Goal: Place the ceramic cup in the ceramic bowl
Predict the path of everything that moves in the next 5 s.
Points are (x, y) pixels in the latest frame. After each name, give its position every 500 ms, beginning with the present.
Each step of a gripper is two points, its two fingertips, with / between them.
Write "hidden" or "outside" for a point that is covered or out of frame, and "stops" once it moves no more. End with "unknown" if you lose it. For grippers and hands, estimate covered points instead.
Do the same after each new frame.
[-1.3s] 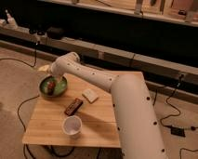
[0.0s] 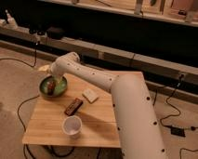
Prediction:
robot's right gripper: (58, 81)/(41, 72) (58, 81)/(41, 72) (58, 81)/(41, 72) (62, 87)/(43, 79) (72, 94)/(53, 84) (72, 95)/(53, 85) (73, 97)/(54, 87) (75, 101)/(56, 92) (81, 107)/(63, 98) (87, 112)/(67, 105) (88, 113)/(67, 106)

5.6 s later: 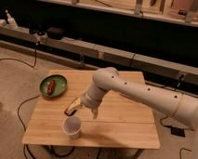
pale lavender cup: (72, 127) (72, 127) (72, 127) (72, 127) (73, 127) (75, 127) (77, 123) (79, 116) (80, 111) (83, 95) (74, 78)
robot's right gripper: (93, 118)/(71, 112) (94, 122)/(71, 118) (92, 126)/(69, 122) (92, 128)/(69, 124) (92, 131)/(70, 127) (87, 132)/(78, 130) (84, 127)/(82, 126) (87, 119)/(86, 118) (87, 118)/(86, 118) (91, 99)/(90, 99) (82, 80)/(81, 80)

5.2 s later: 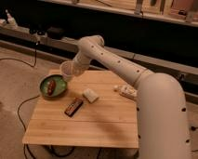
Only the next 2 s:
pale lavender cup: (68, 71) (63, 71) (61, 75) (59, 78) (58, 79)
robot's right gripper: (76, 75)/(75, 75) (70, 77)/(69, 76) (66, 81)/(65, 81) (70, 84)/(60, 81) (75, 84)/(57, 80)

